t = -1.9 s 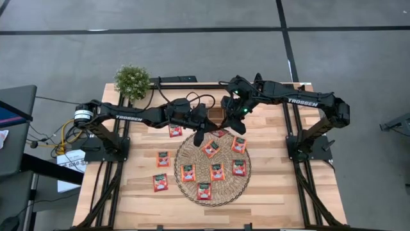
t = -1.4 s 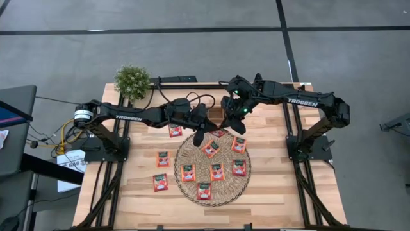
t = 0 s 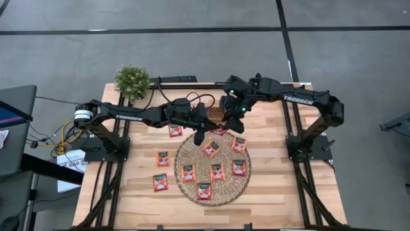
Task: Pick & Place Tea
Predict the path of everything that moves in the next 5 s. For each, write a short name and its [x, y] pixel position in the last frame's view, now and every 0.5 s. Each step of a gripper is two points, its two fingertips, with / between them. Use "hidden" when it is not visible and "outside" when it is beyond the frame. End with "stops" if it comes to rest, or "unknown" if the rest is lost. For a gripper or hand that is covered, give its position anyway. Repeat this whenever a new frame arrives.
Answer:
red tea packet: [218, 130] [218, 129] [218, 126] [221, 119] [218, 114] [216, 110] stops
robot's left gripper: [219, 127]/[219, 127] [219, 126]/[219, 126] [218, 122]/[218, 122] [214, 117]/[215, 118] [187, 115]/[190, 119] [163, 108]/[167, 112] [155, 105]/[160, 108] [158, 105]/[162, 108] stops
robot's right gripper: [223, 129]/[223, 122] [222, 128]/[222, 123] [222, 123]/[222, 123] [223, 117]/[223, 117] [221, 115]/[221, 115] [217, 109]/[217, 109] stops

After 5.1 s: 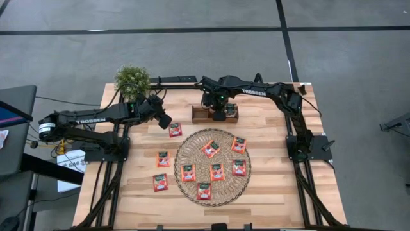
red tea packet: [239, 167] [239, 167] [239, 167] [239, 167] [239, 167] [239, 167] [238, 165] [240, 164] hidden [227, 113] [216, 111]
robot's left gripper: [161, 105]/[165, 109] [164, 105]/[168, 109] [165, 108]/[169, 111] [165, 109]/[169, 112] [168, 112]/[172, 115] [168, 112]/[172, 115] [168, 112]/[172, 115] [168, 112]/[172, 115] [169, 111]/[173, 114] stops
robot's right gripper: [215, 109]/[215, 108] [219, 103]/[219, 99] [228, 129]/[228, 125] [244, 154]/[244, 150] [242, 162]/[241, 157] [243, 165]/[243, 158] [241, 161]/[241, 157] [244, 159]/[244, 158] [237, 144]/[237, 144] [227, 109]/[227, 109] [221, 107]/[221, 107]

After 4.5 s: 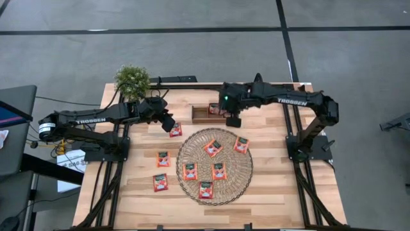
red tea packet: [227, 113] [216, 111] stops
robot's left gripper: [169, 111]/[173, 114] [171, 109]/[175, 113] [173, 111]/[177, 115] [175, 111]/[179, 114] [175, 110]/[179, 114] [175, 111]/[179, 114] [175, 111]/[179, 114] [175, 111]/[179, 115] [173, 119]/[176, 123] stops
robot's right gripper: [227, 109]/[227, 109] [221, 107]/[221, 107] [218, 105]/[218, 105] [219, 106]/[219, 106] [220, 107]/[220, 107] [220, 108]/[220, 108] [219, 107]/[219, 106] [225, 101]/[224, 98] [241, 115]/[242, 113] [243, 130]/[244, 127] [241, 135]/[242, 133]

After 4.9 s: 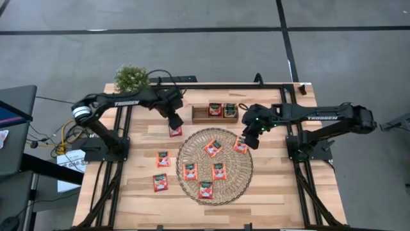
red tea packet: [175, 130] [175, 130] [175, 129] [175, 129] [174, 129] [181, 127] [193, 124] [206, 120] stops
robot's left gripper: [174, 116]/[177, 120] [173, 119]/[175, 124] [176, 120]/[178, 124] [174, 124]/[176, 128] [175, 126]/[175, 126] [180, 117]/[180, 117] [199, 112]/[199, 112] [208, 115]/[208, 115] stops
robot's right gripper: [242, 135]/[243, 133] [240, 135]/[241, 133] [240, 135]/[241, 133] [240, 135]/[241, 133] [240, 135]/[241, 133] [233, 132]/[234, 130] [221, 117]/[222, 115] [219, 114]/[220, 109] [211, 116]/[213, 109] [208, 115]/[209, 112] [209, 115]/[210, 112]

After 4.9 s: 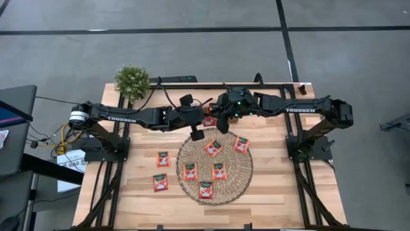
red tea packet: [207, 119] [207, 119] [207, 119] [208, 118] [208, 117] [208, 117] [208, 120] [209, 119] [209, 119] [212, 114] [214, 106]
robot's left gripper: [206, 114]/[206, 114] [207, 115]/[207, 115] [208, 114]/[208, 114] [207, 113]/[207, 113] [207, 112]/[207, 112] [207, 113]/[207, 113] [208, 115]/[208, 115] [209, 115]/[209, 115] [209, 114]/[209, 114] [207, 106]/[209, 111] [183, 99]/[188, 105]
robot's right gripper: [209, 114]/[210, 112] [209, 114]/[210, 113] [211, 111]/[211, 111] [211, 111]/[211, 111] [212, 111]/[212, 111] [211, 111]/[211, 111] [210, 114]/[211, 111] [211, 114]/[211, 112] [211, 113]/[211, 113] [211, 112]/[211, 112] [218, 103]/[218, 103]

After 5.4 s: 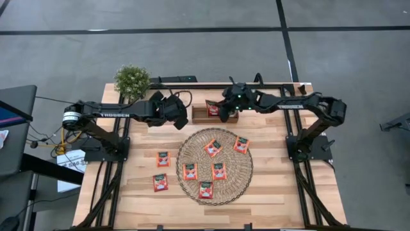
robot's left gripper: [173, 103]/[178, 108] [171, 110]/[176, 115] [173, 110]/[178, 115] [175, 109]/[180, 115] [179, 110]/[183, 115] [179, 110]/[183, 115] [170, 127]/[175, 133] [168, 142]/[172, 147] [166, 152]/[171, 157] [159, 163]/[163, 169] [154, 159]/[157, 165]
robot's right gripper: [215, 105]/[215, 105] [217, 102]/[217, 102] [215, 106]/[215, 106] [217, 108]/[217, 108] [217, 111]/[218, 109] [219, 104]/[222, 100] [222, 113]/[223, 109] [233, 139]/[233, 135] [231, 166]/[230, 162] [213, 181]/[212, 176] [209, 191]/[208, 186]

